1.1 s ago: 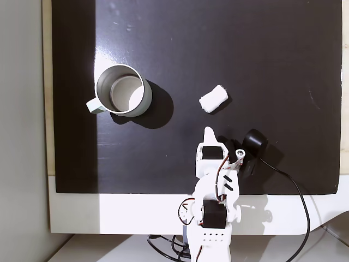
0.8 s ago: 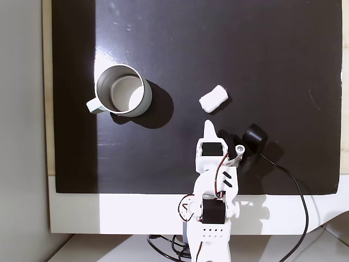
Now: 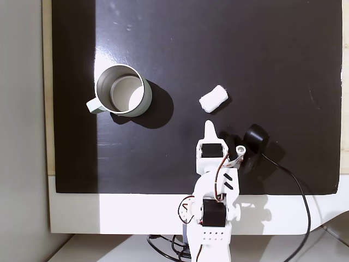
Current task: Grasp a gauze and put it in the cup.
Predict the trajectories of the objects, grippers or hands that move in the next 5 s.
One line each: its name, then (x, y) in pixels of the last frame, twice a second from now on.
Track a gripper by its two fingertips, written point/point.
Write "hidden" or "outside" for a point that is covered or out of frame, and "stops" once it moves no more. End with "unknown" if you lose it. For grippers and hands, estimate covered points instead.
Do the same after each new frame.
gripper: (211, 122)/(211, 122) (222, 112)/(221, 111) (236, 110)/(230, 99) (225, 106)/(215, 93) (218, 109)/(207, 96) (216, 108)/(214, 105) (217, 96)/(215, 93) (207, 87)/(205, 83) (156, 77)/(153, 73) (125, 88)/(122, 85) (111, 97)/(108, 94)

